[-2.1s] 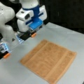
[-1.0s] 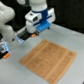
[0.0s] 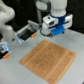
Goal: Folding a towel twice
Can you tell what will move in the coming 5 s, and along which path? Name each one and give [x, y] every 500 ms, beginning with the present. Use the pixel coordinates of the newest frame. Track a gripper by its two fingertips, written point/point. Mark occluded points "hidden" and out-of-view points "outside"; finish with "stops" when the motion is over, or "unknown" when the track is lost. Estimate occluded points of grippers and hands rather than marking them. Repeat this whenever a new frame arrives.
gripper: [52, 37]/[62, 33] [56, 39]/[66, 36] [60, 41]/[70, 38] [63, 43]/[73, 40] [67, 48]/[77, 44] [74, 53]/outside [75, 54]/outside [69, 52]/[80, 50] [69, 52]/[78, 51] [69, 56]/[79, 55] [69, 56]/[79, 55]

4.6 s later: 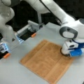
brown towel: [49, 61] [49, 61] [49, 61] [48, 61] [48, 61] [48, 60] [47, 60] [45, 60] [42, 59] [40, 57] [39, 55]
gripper: [69, 56]/[79, 55] [69, 56]/[79, 55] [68, 55]/[78, 54] [69, 54]/[76, 53] [73, 53]/[73, 53] [71, 50]/[71, 50] [66, 47]/[67, 47] [60, 46]/[61, 46] [52, 41]/[52, 41] [46, 39]/[46, 39] [39, 37]/[39, 37]

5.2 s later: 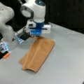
gripper: [37, 36]/[38, 36] [40, 36]/[41, 36] [44, 38]/[44, 38] [41, 38]/[44, 38] [37, 36]/[45, 36] [38, 35]/[47, 34] [43, 39]/[52, 36] [49, 41]/[58, 39] [53, 42]/[62, 39] [52, 42]/[60, 39] [52, 44]/[61, 41]

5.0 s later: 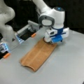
brown towel: [39, 55] [39, 55] [39, 55] [39, 55] [39, 54] [40, 54] [39, 54] [38, 54] [36, 55] [36, 56] [35, 57]
gripper: [52, 44]/[61, 41] [53, 45]/[61, 43] [51, 46]/[60, 44] [51, 46]/[59, 44] [53, 46]/[57, 45] [55, 45]/[56, 44] [52, 39]/[53, 39] [48, 39]/[48, 39] [41, 43]/[42, 42] [40, 45]/[40, 44] [37, 50]/[37, 49]

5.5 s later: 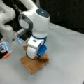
brown towel: [35, 58] [35, 59] [34, 59] [34, 60] [34, 60] stops
gripper: [37, 54]/[37, 54] [36, 59]/[37, 59] [34, 64]/[34, 63] [35, 67]/[35, 67] [35, 70]/[35, 69] [34, 70]/[34, 69] [31, 73]/[33, 69] [29, 77]/[33, 67] [27, 76]/[31, 66] [23, 71]/[29, 61] [22, 63]/[28, 54]

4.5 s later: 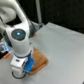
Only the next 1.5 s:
gripper: [23, 71]/[29, 61] [22, 63]/[28, 54] [26, 52]/[33, 43] [29, 44]/[37, 37]

